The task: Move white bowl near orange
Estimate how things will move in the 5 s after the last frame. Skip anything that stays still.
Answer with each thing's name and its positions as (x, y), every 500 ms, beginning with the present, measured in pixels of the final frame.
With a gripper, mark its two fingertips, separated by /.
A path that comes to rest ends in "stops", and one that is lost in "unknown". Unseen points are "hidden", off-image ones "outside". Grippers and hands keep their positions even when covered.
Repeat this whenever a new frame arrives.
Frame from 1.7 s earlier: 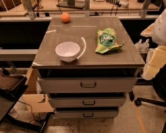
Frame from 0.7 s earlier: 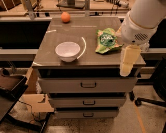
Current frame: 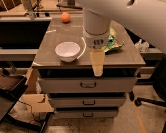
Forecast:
white bowl: (68, 52) (68, 52) (68, 52) (68, 52) (68, 52) (68, 52) (67, 53) (66, 55) (66, 56) (67, 54) (70, 50)
robot gripper with yellow fingers: (98, 75)/(94, 35) (92, 76)/(89, 36) (85, 77)/(83, 37) (79, 78)/(78, 39) (72, 79)/(73, 41) (69, 80)/(70, 43) (68, 74)/(69, 49) (68, 66)/(68, 56) (68, 63)/(68, 60) (68, 61)/(69, 58) (70, 56)/(70, 53)

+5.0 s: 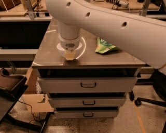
white bowl: (70, 50) (73, 37) (73, 25) (72, 18) (73, 15) (78, 13) (85, 11) (88, 10) (87, 11) (84, 13) (83, 16)
robot gripper with yellow fingers: (70, 56)/(70, 53) (74, 44)/(74, 41) (74, 32)/(74, 29) (73, 23)/(72, 21) (74, 20)/(74, 18) (80, 19)/(79, 17) (86, 18)/(86, 16) (88, 18)/(88, 16) (87, 19)/(87, 17) (85, 21)/(85, 18) (83, 23)/(84, 21)

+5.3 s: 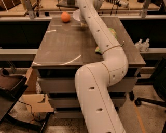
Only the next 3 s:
white bowl: (82, 17) (79, 19) (77, 20) (78, 20) (80, 20) (80, 20) (78, 22)
robot gripper with yellow fingers: (82, 24)/(83, 22) (80, 26)/(81, 24) (79, 27)/(79, 25) (80, 28)/(80, 25) (81, 28)/(81, 26) (82, 29)/(82, 25) (85, 31)/(85, 22)

